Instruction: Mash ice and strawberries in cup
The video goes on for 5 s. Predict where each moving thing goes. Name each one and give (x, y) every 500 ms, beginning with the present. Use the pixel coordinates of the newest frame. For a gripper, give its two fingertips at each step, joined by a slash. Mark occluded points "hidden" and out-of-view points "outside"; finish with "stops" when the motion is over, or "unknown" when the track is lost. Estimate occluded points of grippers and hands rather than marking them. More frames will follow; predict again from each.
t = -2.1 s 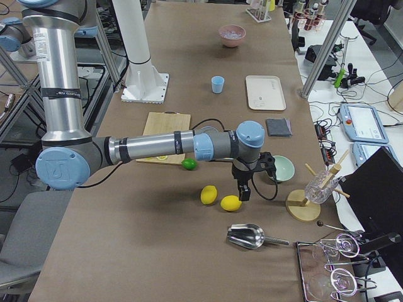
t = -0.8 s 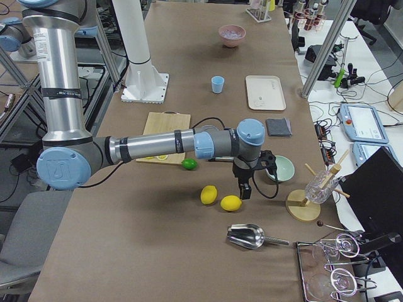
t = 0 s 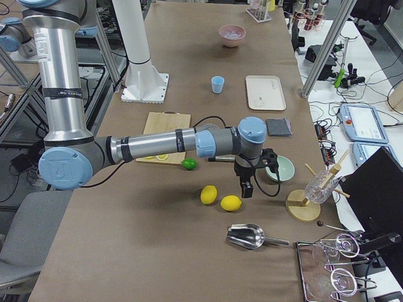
robot's left gripper: outside/(245, 4) outside/(245, 4) outside/(245, 5) (248, 4)/(244, 8) (246, 17)/(240, 21) (244, 25)/(237, 30) (241, 31)/(234, 36) (240, 33)/(233, 39) (240, 35)/(233, 40) (237, 37)/(236, 38) (238, 32)/(238, 32)

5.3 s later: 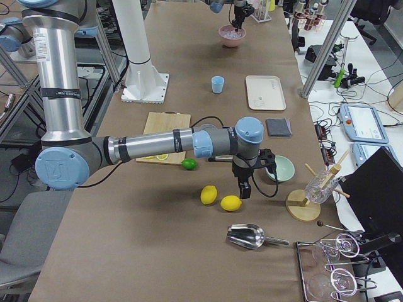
robot's left gripper: (238, 31)/(236, 33) (238, 32)/(231, 37) (236, 35)/(229, 40) (236, 34)/(230, 40) (237, 34)/(231, 40) (235, 35)/(233, 37) (237, 30)/(235, 32) (241, 29)/(239, 30) (238, 43)/(236, 45) (226, 60)/(224, 61) (219, 70)/(217, 71)

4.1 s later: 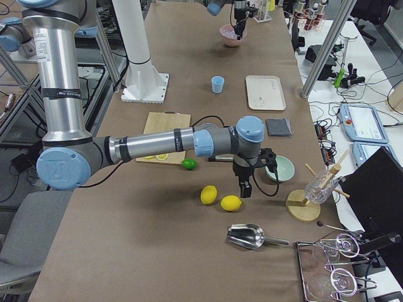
robot's left gripper: (237, 45)/(235, 47) (225, 62)/(223, 63) (219, 70)/(217, 71) (217, 78)/(215, 79) (218, 78)/(214, 80) (227, 68)/(220, 69) (235, 52)/(228, 53) (241, 38)/(233, 40) (246, 30)/(237, 33) (244, 29)/(236, 32) (240, 31)/(232, 35)

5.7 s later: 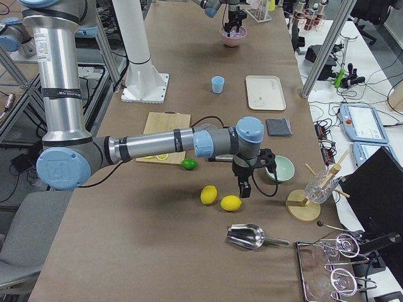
clear ice cube: hidden (233, 35) (234, 32) (235, 29) (235, 32) (231, 42) (227, 53) (223, 64) (217, 75) hidden hidden
robot's left gripper: (236, 35)/(228, 38) (235, 36)/(229, 39) (233, 36)/(229, 38) (234, 31)/(230, 33) (239, 31)/(235, 32) (237, 38)/(234, 39) (229, 53)/(226, 54) (221, 67)/(218, 69) (217, 77)/(214, 79) (216, 80)/(212, 82) (219, 75)/(212, 78)

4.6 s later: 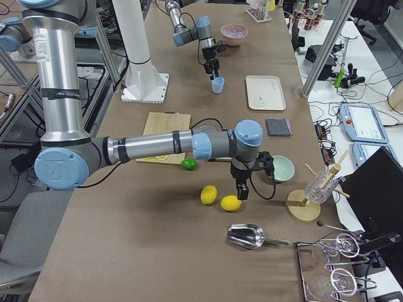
robot's left gripper: (216, 80)/(212, 82) (221, 72)/(214, 76) (231, 58)/(225, 61) (240, 42)/(233, 45) (245, 27)/(237, 31) (249, 14)/(240, 18) (252, 7)/(243, 10) (253, 4)/(244, 7) stops
robot's right gripper: (236, 178)/(240, 198) (237, 175)/(241, 195) (239, 160)/(245, 179) (240, 148)/(246, 167) (239, 135)/(244, 152) (236, 124)/(240, 139) (228, 121)/(230, 134) (227, 124)/(226, 136) (230, 129)/(227, 141) (231, 134)/(228, 146) (231, 134)/(228, 144)

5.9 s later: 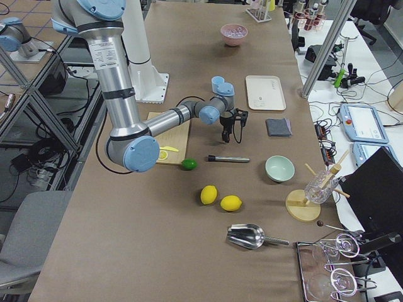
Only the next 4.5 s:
red strawberry: hidden hidden (227, 133) (231, 119) (230, 105) (226, 93) (222, 81) hidden hidden hidden
robot's right gripper: (230, 134)/(227, 142) (229, 134)/(227, 142) (229, 134)/(228, 139) (233, 119)/(232, 124) (235, 93)/(235, 98) (227, 73)/(228, 78) (221, 72)/(222, 77) (220, 73)/(221, 78) stops

